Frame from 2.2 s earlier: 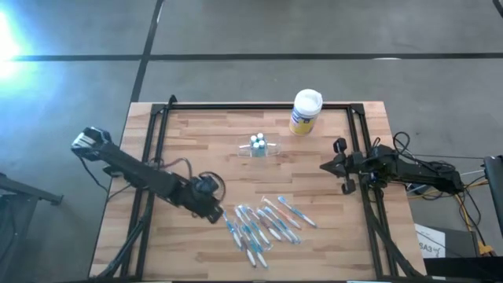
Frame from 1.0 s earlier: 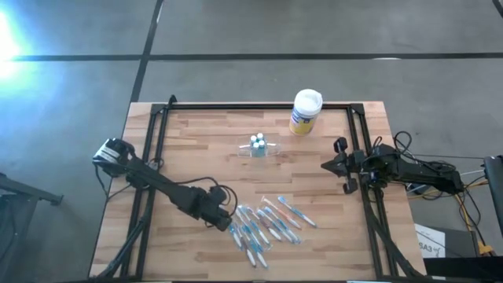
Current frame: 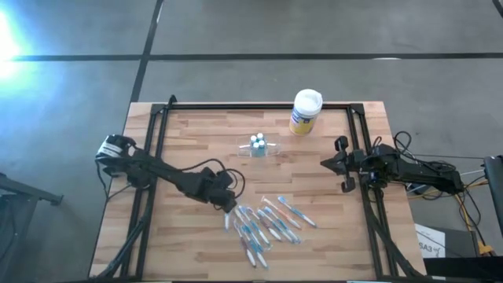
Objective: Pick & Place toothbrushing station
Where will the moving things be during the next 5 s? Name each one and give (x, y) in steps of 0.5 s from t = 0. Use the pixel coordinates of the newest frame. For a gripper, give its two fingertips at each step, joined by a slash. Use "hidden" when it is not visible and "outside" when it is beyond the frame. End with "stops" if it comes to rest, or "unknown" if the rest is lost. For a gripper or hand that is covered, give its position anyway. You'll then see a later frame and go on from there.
blue and white toothbrush: (227, 212) (227, 213) (227, 210) (227, 207) (225, 201) (219, 193) (213, 185) (213, 178) (219, 169) (231, 154) (244, 139)
robot's left gripper: (226, 185)/(235, 196) (223, 191)/(233, 202) (224, 192)/(234, 201) (229, 187)/(237, 197) (234, 189)/(236, 194) (238, 180)/(238, 180) (216, 171)/(216, 171) (211, 183)/(211, 183) (216, 146)/(216, 146) (237, 119)/(237, 119) (249, 120)/(249, 120)

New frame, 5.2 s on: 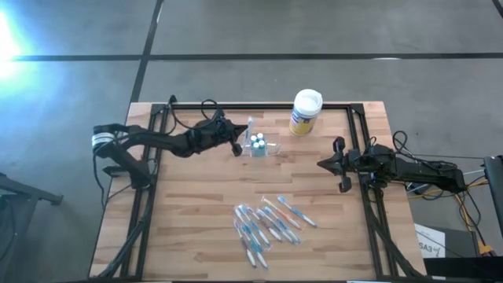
robot's left gripper: (249, 125)/(249, 125) (245, 130)/(245, 130) (243, 130)/(247, 136) (220, 139)/(221, 147) (204, 162)/(204, 163) (206, 169)/(206, 169) (210, 175)/(210, 175) (211, 172)/(211, 172) (207, 174)/(207, 174) (207, 173)/(207, 174) (205, 155)/(205, 155)

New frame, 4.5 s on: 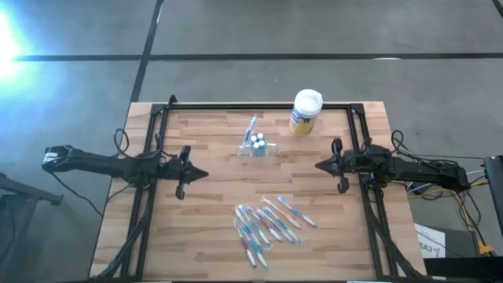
blue and white toothbrush: (297, 212) (297, 212) (297, 212) (297, 212) (297, 212) (297, 211) (298, 208) (295, 198) (299, 189) (318, 182) (320, 176)
robot's left gripper: (207, 173)/(207, 174) (205, 155)/(205, 155) (210, 163)/(210, 164) stops
robot's right gripper: (315, 166)/(315, 166) (313, 167)/(313, 167) (302, 174)/(302, 174) (297, 199)/(298, 191) (288, 209)/(290, 198) (286, 211)/(288, 200) (288, 205)/(288, 201) (279, 204)/(279, 203) (303, 187)/(303, 187) (323, 182)/(323, 182) (323, 177)/(323, 177)

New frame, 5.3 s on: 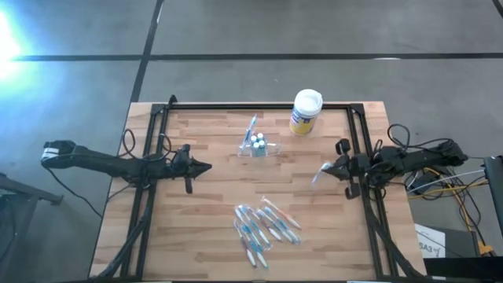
blue and white toothbrush: (321, 173) (303, 159) (277, 138) (273, 126) (271, 128) (270, 131) (268, 132) stops
robot's right gripper: (321, 170)/(321, 170) (304, 158)/(304, 157) (277, 132)/(277, 132) (271, 118)/(271, 118) (270, 124)/(270, 124) (269, 130)/(269, 129) (269, 133)/(271, 128) (294, 130)/(296, 123) (320, 147)/(320, 147) (318, 154)/(318, 154) (316, 156)/(316, 156)

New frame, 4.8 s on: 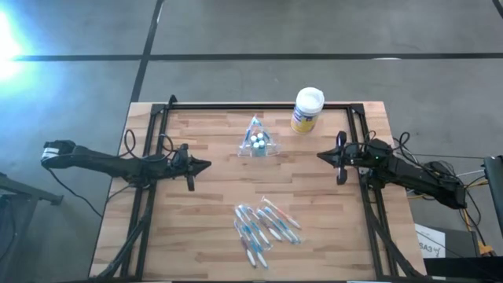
robot's right gripper: (317, 156)/(317, 155) (316, 156)/(316, 156) (317, 161)/(317, 160) (313, 159)/(313, 159) (291, 173)/(291, 171) (271, 207)/(272, 197) (271, 219)/(272, 209) (270, 219)/(271, 210) stops

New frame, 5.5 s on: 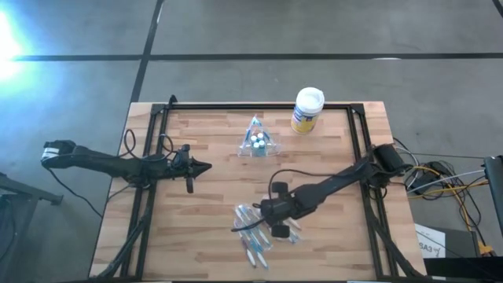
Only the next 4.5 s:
blue and white toothbrush: (281, 222) (271, 225) (260, 228) (251, 230) (251, 231) (250, 231) (264, 219) (287, 199) (311, 179) (326, 167)
robot's right gripper: (269, 212)/(269, 212) (271, 217)/(271, 217) (289, 200)/(289, 200) (267, 226)/(265, 221) (253, 238)/(247, 229) (252, 233)/(248, 227) (251, 229)/(251, 229) (261, 215)/(261, 215) (313, 182)/(313, 182) (329, 169)/(329, 169)

